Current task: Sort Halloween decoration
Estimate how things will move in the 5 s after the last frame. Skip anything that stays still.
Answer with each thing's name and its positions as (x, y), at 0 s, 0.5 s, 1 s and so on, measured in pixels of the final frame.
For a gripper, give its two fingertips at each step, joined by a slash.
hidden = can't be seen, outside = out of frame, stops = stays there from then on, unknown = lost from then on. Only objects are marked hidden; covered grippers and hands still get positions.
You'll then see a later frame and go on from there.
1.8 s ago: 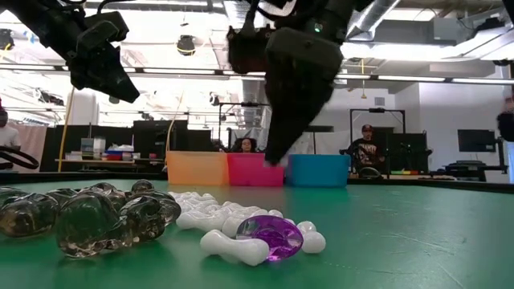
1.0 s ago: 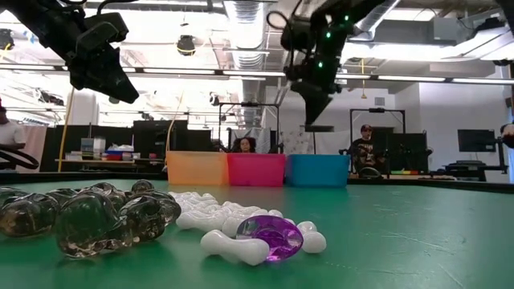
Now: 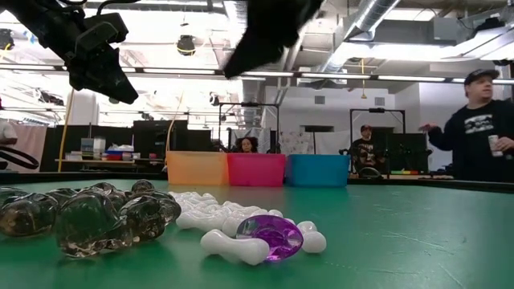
white plastic bone: (186, 197) (186, 197) (186, 197) (186, 197) (250, 193) (285, 190) (300, 188) (307, 186) stops
white plastic bone: (201, 198) (201, 198) (201, 198) (201, 198) (229, 200) (236, 201) stops
robot's right gripper: (226, 70)/(228, 76) (177, 93)/(182, 99) (174, 152)/(177, 153) (177, 179)/(181, 178) (178, 197)/(181, 194) (183, 193)/(183, 193) (259, 113)/(259, 113) (315, 133)/(317, 132) (301, 132)/(305, 133) (309, 167)/(309, 166) (305, 169)/(305, 169)

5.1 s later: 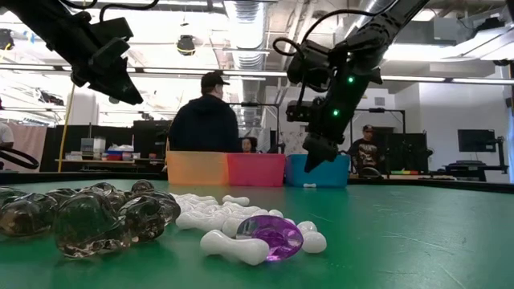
white plastic bone: (310, 185) (310, 185) (310, 185) (308, 185) (308, 185) (308, 185) (302, 187) (298, 191) (290, 195) (284, 197) (283, 197)
robot's right gripper: (307, 170)/(307, 170) (305, 178)/(305, 178) (310, 184)/(310, 184) (304, 167)/(304, 167) (305, 178)/(305, 178) (308, 181)/(308, 181) (302, 184)/(302, 184) (303, 160)/(302, 159) (294, 185)/(292, 184) (287, 214)/(287, 211) (282, 213)/(282, 212)

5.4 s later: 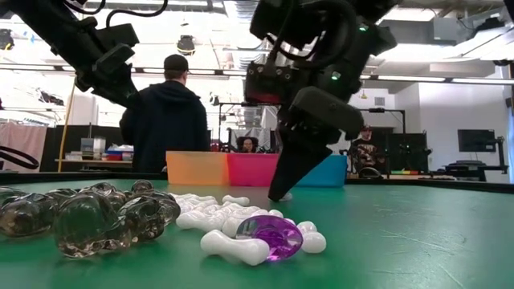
white plastic bone: (281, 197) (277, 158) (276, 185) (272, 185) (271, 185) (271, 185) (272, 185) (274, 185) stops
robot's left gripper: (139, 107)/(144, 107) (138, 108)/(142, 108) (139, 86)/(143, 82) (138, 85)/(142, 82) (137, 84)/(142, 82) (137, 82)/(142, 81) (137, 81)/(142, 80) (137, 82)/(142, 81) (135, 83)/(140, 83) (136, 85)/(140, 84) (136, 88)/(140, 85)
robot's right gripper: (273, 197)/(273, 197) (285, 153)/(285, 153) (313, 121)/(314, 121) (282, 132)/(282, 132) (274, 168)/(274, 168) (268, 172)/(268, 172) (268, 174)/(268, 174) (262, 188)/(262, 188) (273, 153)/(273, 153) (279, 162)/(289, 160) (274, 174)/(284, 173)

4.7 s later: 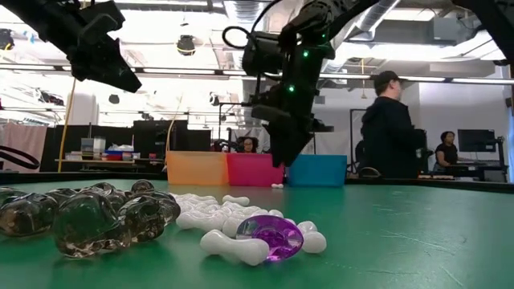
white plastic bone: (277, 186) (277, 186) (278, 186) (285, 175) (304, 132) hidden hidden hidden hidden hidden hidden
robot's left gripper: (136, 88)/(140, 85) (136, 88)/(139, 86) (135, 89)/(138, 86) (134, 89)/(139, 86) (134, 89)/(138, 87) (134, 89)/(138, 87) (134, 90)/(138, 87) (134, 92)/(138, 89) (133, 98)/(137, 96) stops
robot's right gripper: (275, 166)/(286, 166) (271, 182)/(281, 180) (279, 191)/(284, 190) (285, 188)/(285, 188) (304, 132)/(304, 132) (307, 130)/(314, 129) (240, 78)/(243, 90) (229, 166)/(236, 168) (246, 198)/(252, 197) (241, 195)/(244, 193) (239, 196)/(238, 194)

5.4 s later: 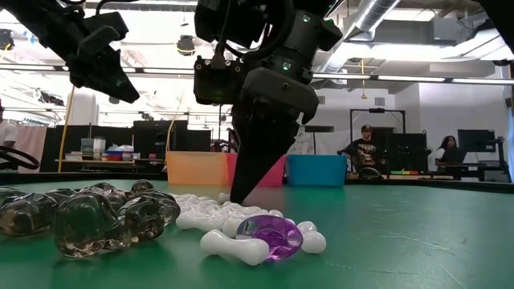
white plastic bone: (231, 198) (254, 173) (277, 147) (300, 122) hidden hidden hidden hidden hidden hidden hidden
white plastic bone: (190, 199) (190, 199) (190, 199) (190, 199) (190, 199) (190, 199) (190, 199) (233, 197) (291, 200) (345, 203) (391, 205)
white plastic bone: (178, 197) (178, 197) (178, 197) (178, 197) (178, 197) (178, 197) (178, 197) (178, 197) (178, 197) (183, 197) (243, 169)
robot's right gripper: (236, 207)/(236, 206) (240, 211)/(240, 211) (252, 151)/(252, 151) (300, 122)/(300, 122) (305, 130)/(312, 130) (230, 68)/(233, 79) (179, 124)/(188, 131) (186, 199)/(194, 197) (188, 195)/(194, 194) (189, 195)/(190, 195) (249, 156)/(249, 156)

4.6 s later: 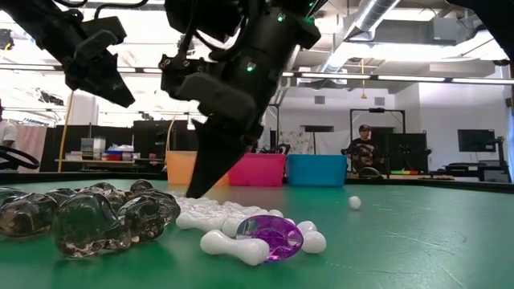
white plastic bone: (355, 203) (395, 205) (413, 206) (410, 206) (411, 206) (413, 206) (418, 207) stops
white plastic bone: (184, 197) (249, 172) (279, 189) (280, 189) (280, 189) (280, 188) (278, 186) (284, 165) hidden hidden hidden
robot's left gripper: (129, 103)/(133, 101) (127, 104)/(131, 103) (125, 105)/(129, 104) (125, 106)/(128, 105) (120, 121)/(123, 120) stops
robot's right gripper: (194, 191)/(194, 191) (264, 147)/(264, 147) (296, 129)/(296, 130) (279, 164)/(277, 165) (277, 182)/(275, 182) (287, 196)/(283, 195) (283, 198)/(283, 198) (289, 170)/(289, 170) (315, 137)/(316, 137) (314, 137)/(317, 142) (381, 108)/(366, 119)

